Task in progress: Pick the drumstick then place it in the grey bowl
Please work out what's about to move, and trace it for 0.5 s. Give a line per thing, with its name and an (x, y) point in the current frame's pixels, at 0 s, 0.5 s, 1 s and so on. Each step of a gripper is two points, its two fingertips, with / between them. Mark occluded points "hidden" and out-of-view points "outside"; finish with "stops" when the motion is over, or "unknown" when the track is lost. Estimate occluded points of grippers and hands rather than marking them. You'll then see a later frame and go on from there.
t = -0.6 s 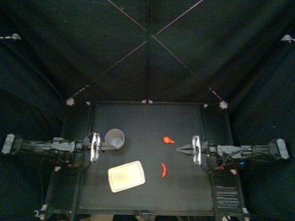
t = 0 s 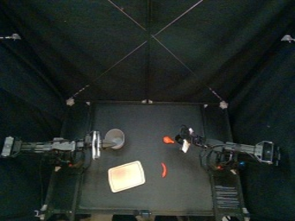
right gripper: (176, 140)/(176, 138) (171, 144)/(175, 136)

